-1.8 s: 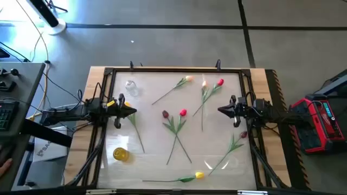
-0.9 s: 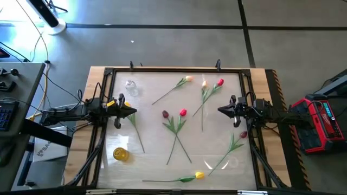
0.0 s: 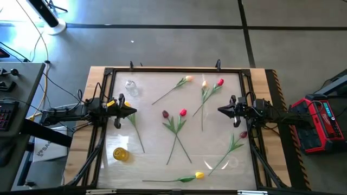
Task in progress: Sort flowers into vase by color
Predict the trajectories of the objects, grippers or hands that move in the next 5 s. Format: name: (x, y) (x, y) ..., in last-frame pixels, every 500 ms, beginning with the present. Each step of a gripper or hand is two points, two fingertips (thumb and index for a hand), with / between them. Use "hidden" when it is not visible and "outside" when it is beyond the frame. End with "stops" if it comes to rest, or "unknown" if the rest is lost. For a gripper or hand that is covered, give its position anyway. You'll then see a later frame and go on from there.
robot's left gripper: (137, 111)/(137, 111) (135, 108)/(135, 108) (135, 104)/(135, 104) (132, 95)/(132, 95) (135, 90)/(136, 91) (134, 88)/(135, 89) (133, 86)/(134, 87) (133, 86)/(134, 87) (130, 79)/(131, 80) (137, 85)/(138, 87) (139, 88)/(139, 89)
robot's right gripper: (218, 109)/(218, 109) (218, 107)/(218, 107) (219, 101)/(219, 101) (221, 95)/(221, 95) (218, 98)/(218, 97) (220, 89)/(222, 90) (220, 91)/(222, 93) (217, 86)/(219, 88) (210, 89)/(213, 90) (208, 89)/(211, 90) (210, 98)/(215, 100)

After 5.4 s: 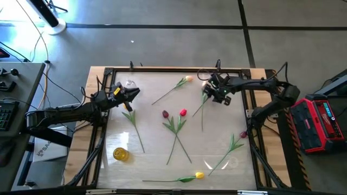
robot's left gripper: (139, 89)/(140, 90) (139, 90)/(140, 91) (140, 91)/(141, 92) (141, 95)/(142, 96) (145, 95)/(146, 98) (154, 91)/(156, 94) (165, 88)/(167, 91) (172, 87)/(174, 90) (172, 87)/(173, 89) stops
robot's right gripper: (208, 97)/(213, 100) (210, 94)/(214, 96) (210, 95)/(214, 97) (208, 96)/(212, 99) (202, 99)/(207, 100) (209, 105)/(214, 106) (213, 108)/(218, 107) (212, 110)/(217, 108) (211, 113)/(216, 111) (211, 114)/(216, 111) (215, 109)/(220, 106)

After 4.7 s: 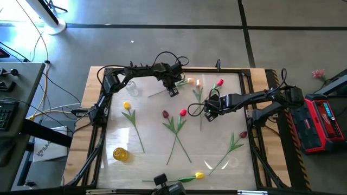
peach tulip: (175, 87) (178, 79) (178, 69) (170, 70) (150, 76) (134, 74) (131, 72) (128, 69) (122, 64) (120, 60) (124, 60)
robot's left gripper: (170, 88)/(171, 88) (174, 84)/(174, 84) (172, 70)/(172, 70) (165, 71)/(165, 71) (149, 84)/(149, 84) (133, 77)/(133, 77) (133, 78)/(133, 78) (131, 74)/(131, 74) (123, 66)/(123, 66) (123, 64)/(123, 64) (125, 64)/(125, 64)
robot's right gripper: (214, 111)/(218, 108) (219, 106)/(224, 103) (221, 101)/(226, 99) (218, 104)/(223, 102) (204, 117)/(207, 112) (202, 121)/(204, 116) (203, 114)/(206, 109) stops

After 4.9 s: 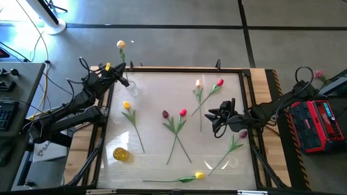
peach tulip: (124, 58) (125, 65) (125, 71) stops
peach tulip: (200, 101) (200, 101) (200, 101) (200, 101) (200, 101) (200, 100) (200, 100) (201, 99) (196, 92) (181, 83) (166, 84)
robot's left gripper: (125, 64)/(125, 64) (127, 71)/(127, 71) (125, 75)/(130, 77) (121, 73)/(126, 76) (115, 71)/(121, 73) (117, 75)/(122, 77) (117, 76)/(122, 79) (120, 78)/(125, 82) (121, 82)/(126, 85) (126, 88)/(129, 93) (135, 92)/(137, 98)
robot's right gripper: (205, 115)/(208, 111) (205, 118)/(208, 114) (206, 108)/(210, 105) (204, 106)/(209, 104) (203, 93)/(208, 93) (198, 88)/(203, 88) (199, 89)/(203, 88) (200, 88)/(200, 88) (194, 80)/(194, 80) (172, 69)/(172, 69) (163, 74)/(163, 74)

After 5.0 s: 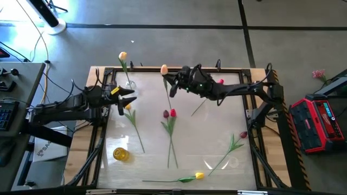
peach tulip: (166, 84) (163, 88) (161, 95) (160, 100) (160, 100) (158, 98) (151, 90) (133, 69) (125, 60) stops
hand on the right: outside outside (335, 56)/(338, 61) (319, 54)/(322, 60) (303, 51)/(306, 58) outside outside outside outside outside outside
robot's left gripper: (135, 92)/(137, 98) (140, 93)/(141, 99) (148, 95)/(149, 101) (159, 99)/(159, 106) (163, 105)/(162, 110) (163, 107)/(163, 108) (153, 94)/(153, 94) (132, 68)/(132, 68) (126, 64)/(126, 64) (124, 63)/(124, 63) (126, 65)/(128, 66)
robot's right gripper: (163, 74)/(163, 74) (160, 78)/(160, 78) (158, 89)/(158, 89) (157, 94)/(157, 94) (157, 94)/(157, 94) (157, 96)/(157, 95) (184, 101)/(187, 97) (196, 107)/(200, 103) (203, 102)/(207, 99) stops

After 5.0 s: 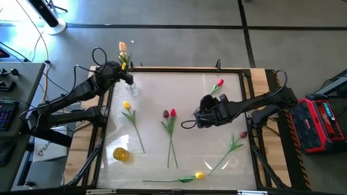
peach tulip: (125, 61) (130, 66) stops
robot's left gripper: (126, 65)/(128, 66) (123, 74)/(127, 76) (133, 92)/(135, 95) (144, 108)/(144, 113) (145, 109)/(145, 114) (145, 107)/(145, 112) (145, 109)/(145, 114) (146, 109)/(146, 114) (147, 108)/(148, 113) (147, 107)/(148, 112) (147, 112)/(148, 116)
robot's right gripper: (202, 103)/(207, 100) (199, 107)/(204, 105) (195, 110)/(199, 107) (188, 126)/(191, 122) (173, 146)/(174, 141) (181, 170)/(181, 164) (188, 181)/(188, 173) (196, 182)/(195, 174) (192, 180)/(191, 172) (193, 177)/(192, 176) (194, 174)/(194, 174)

